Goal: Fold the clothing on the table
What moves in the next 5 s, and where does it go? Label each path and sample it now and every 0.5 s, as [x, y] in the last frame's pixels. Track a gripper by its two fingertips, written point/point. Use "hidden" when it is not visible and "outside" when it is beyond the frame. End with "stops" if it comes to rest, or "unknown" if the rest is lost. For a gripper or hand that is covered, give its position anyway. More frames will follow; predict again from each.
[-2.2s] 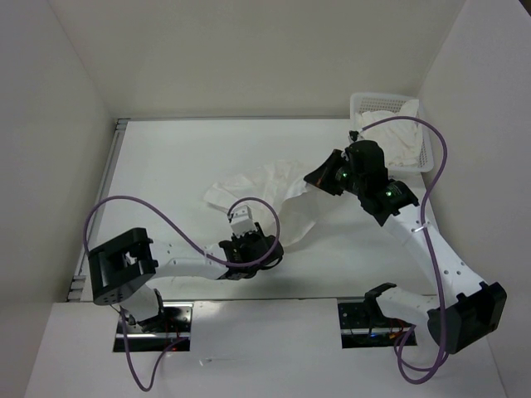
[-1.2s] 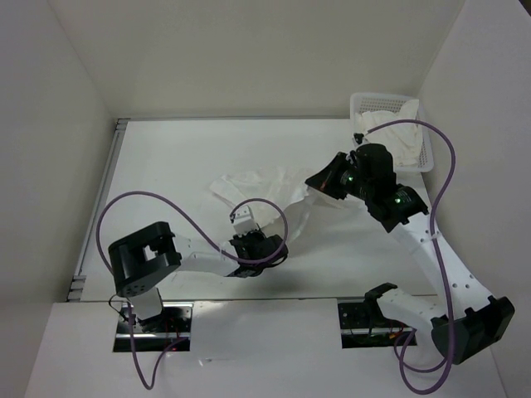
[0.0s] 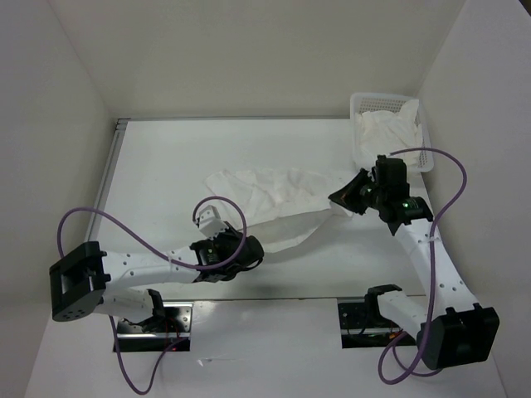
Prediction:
white skirt: [278, 204] [279, 205] [280, 204] [276, 199] [277, 195] [280, 193] [280, 192] [274, 191] [270, 190] [269, 192] [267, 194]
robot's left gripper: [239, 234]/[239, 234] [245, 242]/[245, 242] [244, 242]/[244, 242] [226, 223]/[226, 223] [224, 219]/[224, 219] [221, 215]/[221, 215] [221, 216]/[221, 216] [221, 217]/[221, 217] [220, 219]/[220, 219] stops
robot's right gripper: [332, 196]/[332, 196] [335, 211]/[335, 211] [326, 196]/[341, 206] [295, 233]/[313, 234] [284, 243]/[302, 238] [285, 258]/[303, 251] [283, 246]/[302, 240] [297, 236]/[300, 235] [294, 234]/[309, 232] [285, 231]/[303, 231] [293, 235]/[298, 235]

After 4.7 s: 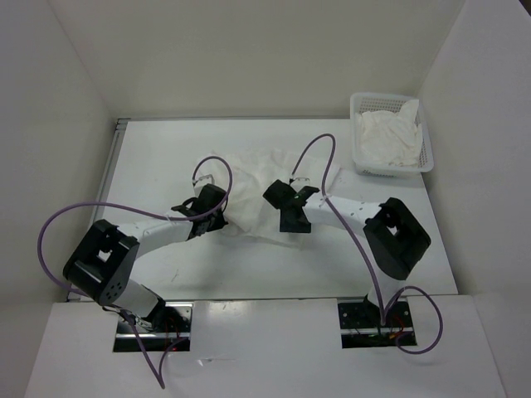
white skirt: [268, 193] [267, 195] [267, 195] [267, 195] [269, 193] [269, 197] [282, 197] [287, 194] [289, 191] [291, 186] [296, 183]
robot's left gripper: [220, 221]/[220, 221] [219, 222]/[219, 222] [219, 222]/[219, 222] [220, 222]/[220, 222] [213, 226]/[238, 221] [229, 234]/[253, 232] [240, 236]/[262, 236] [238, 237]/[261, 236] [254, 214]/[273, 216] [225, 235]/[222, 229] [216, 227]/[219, 216]
robot's right gripper: [289, 229]/[302, 230] [293, 236]/[301, 237] [291, 236]/[304, 237] [298, 248]/[298, 248] [297, 226]/[297, 226] [300, 206]/[300, 206] [291, 145]/[291, 145] [287, 141]/[287, 141] [290, 145]/[290, 145] [301, 138]/[301, 138] [303, 127]/[303, 127]

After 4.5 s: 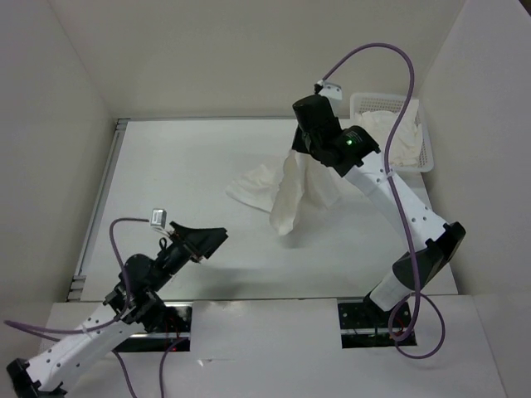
white skirt: [290, 187] [296, 183] [302, 179] [305, 177] [306, 177] [307, 176] [310, 175] [314, 181] [316, 187] [311, 188] [305, 189]
robot's left gripper: [227, 233]/[226, 228] [217, 232]/[218, 221] [249, 184]/[264, 173] [272, 211]/[278, 196] [292, 209]/[292, 191] [292, 220]/[292, 201] [303, 224]/[303, 210] [304, 223]/[304, 209] [306, 213]/[306, 204] [304, 213]/[304, 213] [285, 222]/[285, 222]
robot's right gripper: [301, 139]/[301, 139] [303, 128]/[303, 128] [309, 125]/[309, 125] [315, 125]/[315, 125] [317, 124]/[317, 124] [321, 122]/[321, 122] [322, 121]/[322, 121] [326, 125]/[326, 125] [321, 138]/[321, 138] [318, 144]/[318, 144] [316, 149]/[316, 149]

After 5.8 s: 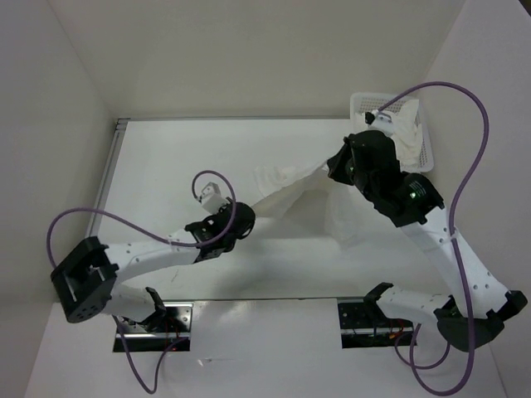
white skirt: [311, 197] [324, 226] [312, 212] [261, 128] [246, 131] [249, 171] [251, 212] [251, 216] stops
robot's left gripper: [249, 212]/[249, 212] [197, 186]/[197, 186] [197, 192]/[198, 191] [196, 192]/[197, 191] [194, 194]/[195, 192] [195, 206]/[209, 193] [197, 236]/[205, 226] [203, 250]/[209, 238] [191, 218]/[206, 207] [205, 229]/[221, 221] [210, 249]/[223, 240]
robot's right gripper: [331, 160]/[331, 160] [328, 189]/[328, 189] [300, 177]/[300, 177] [261, 76]/[261, 76] [267, 207]/[267, 207] [297, 265]/[307, 263] [291, 249]/[304, 247] [298, 243]/[312, 244] [301, 237]/[314, 238] [311, 227]/[324, 230] [312, 229]/[325, 232]

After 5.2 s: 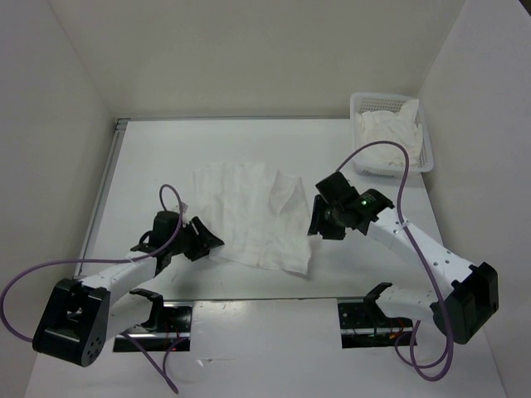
white skirt: [251, 216] [251, 216] [251, 216] [251, 201] [260, 197] [269, 210] [271, 207] [267, 200] [265, 199] [265, 217] [269, 225]
robot's left gripper: [213, 249]/[222, 242] [218, 245]/[218, 245] [219, 247]/[219, 247] [220, 223]/[220, 223] [211, 171]/[211, 171] [214, 195]/[214, 195] [223, 164]/[223, 164] [207, 115]/[207, 115] [229, 223]/[229, 223] [230, 240]/[230, 240] [227, 247]/[227, 247]
robot's right gripper: [310, 233]/[323, 236] [306, 251]/[320, 257] [302, 259]/[310, 264] [301, 228]/[301, 228] [308, 180]/[308, 180] [317, 208]/[317, 208] [316, 169]/[316, 169] [316, 119]/[316, 119] [308, 239]/[308, 239] [302, 263]/[302, 263] [299, 280]/[310, 285]

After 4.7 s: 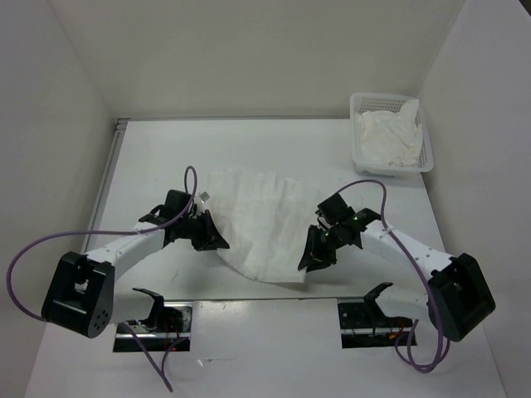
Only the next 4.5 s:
white skirt: [265, 224] [271, 226] [275, 227] [275, 227] [275, 234] [275, 242] [268, 232] [264, 219] [266, 223] [266, 224]
robot's left gripper: [228, 246]/[228, 246] [227, 247]/[227, 247] [227, 247]/[227, 247] [227, 246]/[227, 246] [228, 249]/[228, 249] [227, 264]/[227, 264] [225, 250]/[225, 250] [217, 232]/[217, 232] [216, 248]/[216, 248] [221, 230]/[221, 230]
robot's right gripper: [299, 268]/[303, 270] [300, 287]/[313, 293] [309, 290]/[320, 297] [306, 281]/[315, 288] [304, 284]/[304, 284] [313, 295]/[313, 295] [306, 271]/[306, 271] [309, 249]/[309, 249] [311, 256]/[311, 256] [306, 255]/[306, 255]

